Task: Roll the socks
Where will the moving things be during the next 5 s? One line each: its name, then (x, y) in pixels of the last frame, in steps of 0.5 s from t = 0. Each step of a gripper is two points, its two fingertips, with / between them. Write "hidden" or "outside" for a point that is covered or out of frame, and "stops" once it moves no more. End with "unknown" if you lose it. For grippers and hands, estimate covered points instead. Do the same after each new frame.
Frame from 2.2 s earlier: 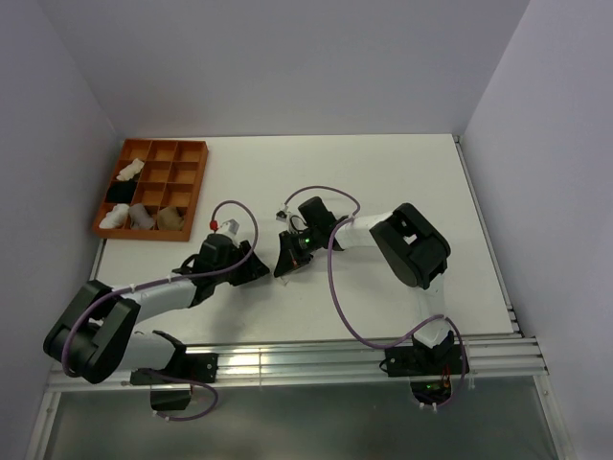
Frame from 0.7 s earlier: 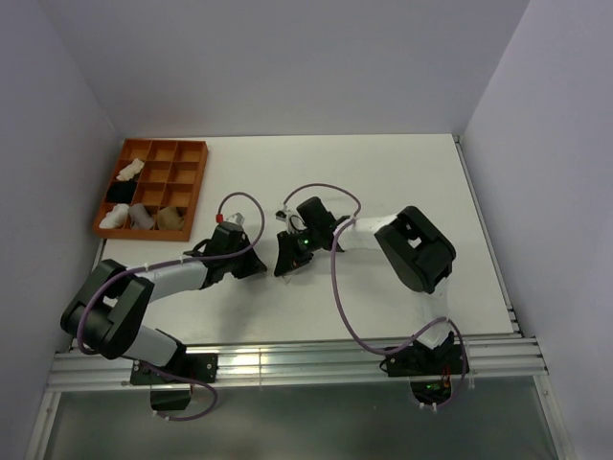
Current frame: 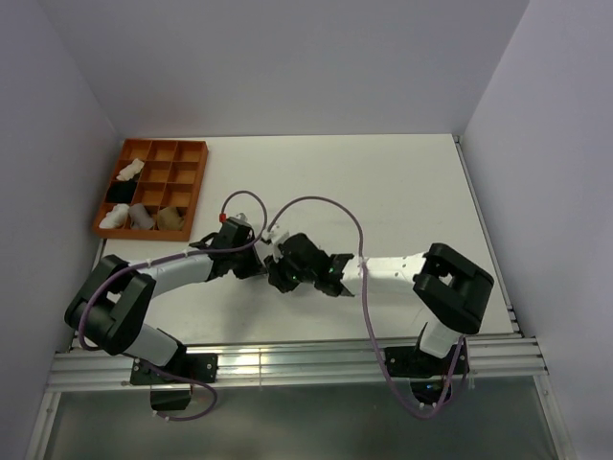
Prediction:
robot's left gripper: (264, 271)/(265, 270) (264, 271)/(264, 271) (264, 272)/(265, 271) (264, 272)/(264, 271) (260, 269)/(261, 269) (245, 267)/(257, 260) (249, 269)/(261, 261) (260, 277)/(272, 271) (267, 279)/(278, 274) (273, 275)/(281, 271) (277, 273)/(279, 271)
robot's right gripper: (269, 281)/(274, 276) (270, 282)/(274, 278) (271, 279)/(275, 275) (271, 278)/(275, 274) (273, 276)/(273, 276) (280, 272)/(280, 272) (284, 278)/(284, 278) stops

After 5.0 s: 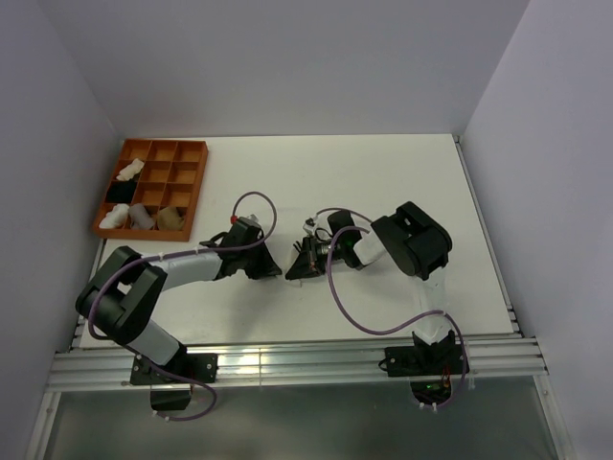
robot's left gripper: (277, 272)/(279, 271) (273, 272)/(274, 272) (269, 273)/(270, 273) (268, 274)/(270, 273) (269, 274)/(270, 273) (261, 273)/(269, 270) (252, 266)/(268, 259) (254, 276)/(269, 269) (266, 275)/(273, 271) (272, 273)/(272, 273) (267, 275)/(267, 275)
robot's right gripper: (287, 277)/(287, 277) (293, 269)/(297, 269) (276, 282)/(284, 274) (276, 287)/(280, 281) (277, 285)/(280, 281) (284, 278)/(284, 278) (280, 283)/(280, 283) (282, 283)/(282, 283) (282, 283)/(282, 283) (283, 275)/(289, 274) (276, 286)/(284, 279)

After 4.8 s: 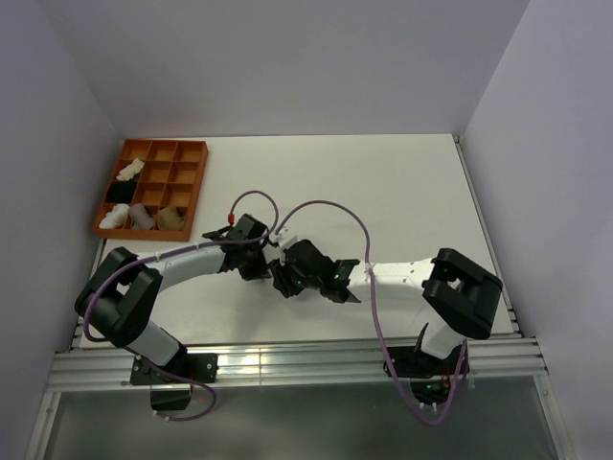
robot's left gripper: (268, 275)/(268, 275) (268, 275)/(268, 275) (266, 275)/(268, 275) (250, 268)/(267, 259) (255, 275)/(271, 267) (264, 278)/(278, 272) (275, 276)/(279, 274) stops
robot's right gripper: (275, 284)/(283, 277) (275, 291)/(283, 283) (278, 287)/(278, 287) (279, 280)/(279, 280) (286, 286)/(286, 286) (288, 284)/(288, 284) (289, 285)/(289, 285) (291, 271)/(296, 272) (297, 259)/(300, 259) (296, 256)/(303, 253) (288, 286)/(295, 279)

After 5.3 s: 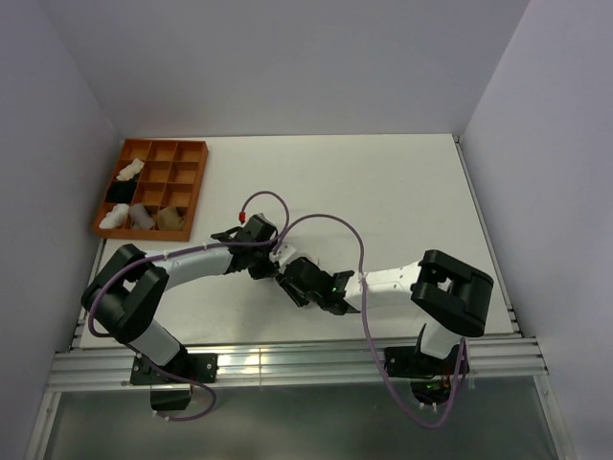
robot's left gripper: (277, 274)/(277, 274) (277, 274)/(277, 274) (278, 273)/(278, 273) (276, 272)/(276, 272) (257, 265)/(276, 255) (258, 273)/(277, 263) (265, 277)/(281, 269) (275, 273)/(279, 271) stops
robot's right gripper: (290, 291)/(297, 284) (287, 286)/(294, 279) (286, 286)/(291, 282) (288, 282)/(290, 280) (291, 278)/(291, 278) (289, 279)/(289, 279) (290, 280)/(290, 280) (290, 279)/(290, 279) (289, 268)/(298, 265) (286, 286)/(294, 277) (287, 288)/(294, 280)

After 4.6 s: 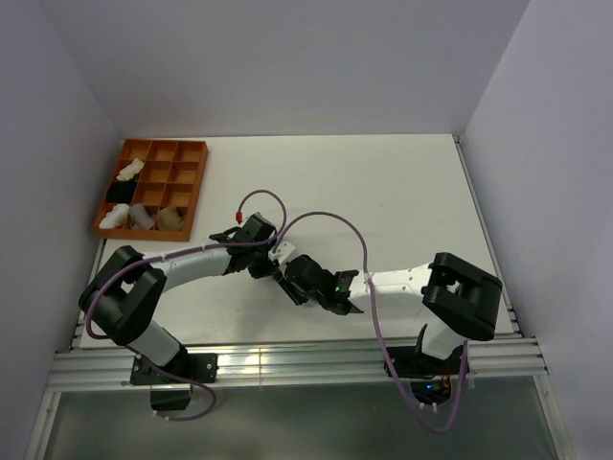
robot's left gripper: (278, 272)/(278, 272) (278, 271)/(278, 271) (278, 271)/(279, 271) (263, 270)/(278, 263) (245, 266)/(264, 254) (250, 271)/(267, 260) (262, 272)/(278, 264) (276, 267)/(281, 264) stops
robot's right gripper: (287, 288)/(295, 280) (287, 289)/(294, 281) (289, 284)/(289, 284) (287, 286)/(287, 286) (288, 285)/(288, 285) (288, 277)/(288, 277) (291, 276)/(291, 276) (292, 276)/(292, 276) (293, 268)/(302, 266) (288, 278)/(296, 271) (287, 282)/(293, 276)

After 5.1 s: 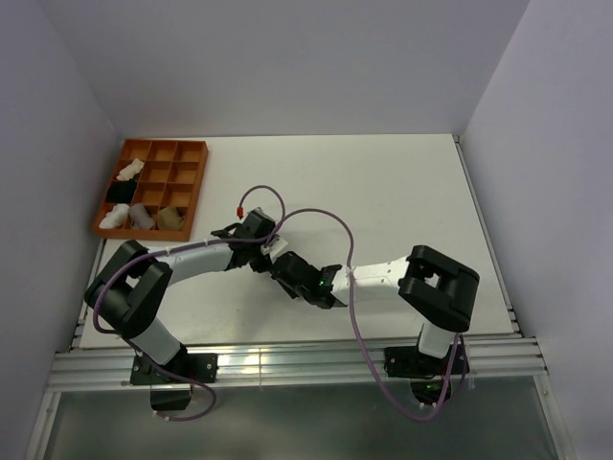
robot's left gripper: (278, 267)/(281, 266) (266, 269)/(281, 263) (240, 265)/(260, 253) (248, 271)/(265, 261) (263, 271)/(278, 263) (275, 267)/(278, 265) (275, 268)/(278, 267) (275, 268)/(278, 267) (267, 268)/(277, 264) (247, 257)/(263, 246) (268, 272)/(283, 262)

